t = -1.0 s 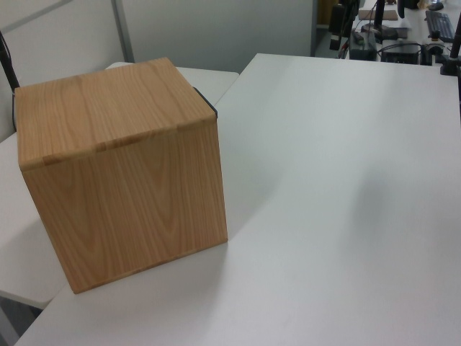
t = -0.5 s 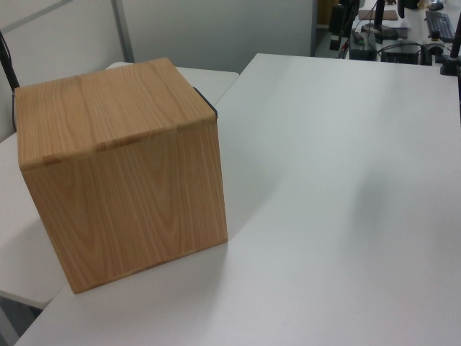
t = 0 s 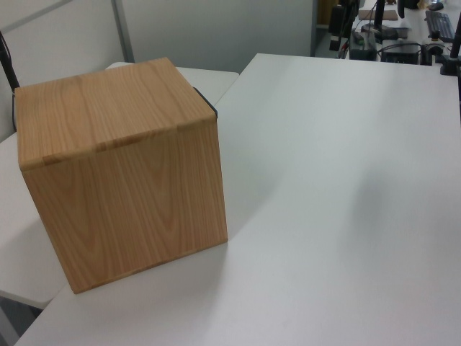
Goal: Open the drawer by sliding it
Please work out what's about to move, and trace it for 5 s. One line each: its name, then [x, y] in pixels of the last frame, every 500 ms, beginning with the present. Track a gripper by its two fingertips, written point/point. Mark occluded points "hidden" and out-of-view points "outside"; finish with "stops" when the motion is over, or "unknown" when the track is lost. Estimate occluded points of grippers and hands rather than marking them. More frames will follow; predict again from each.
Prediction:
wooden drawer: [143, 135] [143, 135] [143, 135] [143, 135] [143, 135] [144, 135] [151, 133] [171, 128] [210, 118] [231, 110] [247, 102]
wooden cabinet: [124, 170] [124, 170] [124, 170] [124, 170] [124, 170] [124, 170] [124, 170] [124, 170] [124, 170] [125, 169] [133, 166]
gripper: [345, 39]/[334, 51] [330, 51]/[307, 58] [281, 74]/[250, 67] [236, 92]/[213, 81] [220, 105]/[199, 95] [207, 114]/[198, 109] [207, 111]/[203, 109] [229, 106]/[226, 105] [267, 97]/[264, 97] [287, 88]/[284, 89] [301, 79]/[298, 79]

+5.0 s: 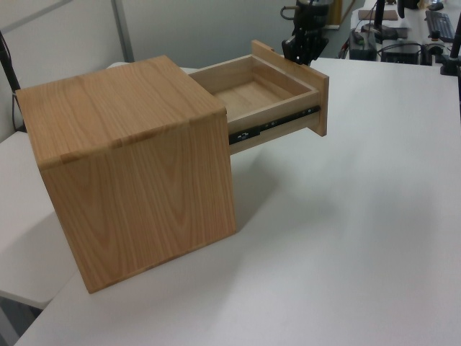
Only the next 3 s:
wooden drawer: [247, 102] [252, 101] [261, 101] stops
wooden cabinet: [133, 166] [135, 166] [143, 164] stops
gripper: [301, 79]/[298, 79] [305, 79]/[302, 79] [315, 79]/[310, 80] [337, 66]/[315, 75] [340, 46]/[317, 51] [347, 26]/[322, 29] [346, 28]/[329, 36]

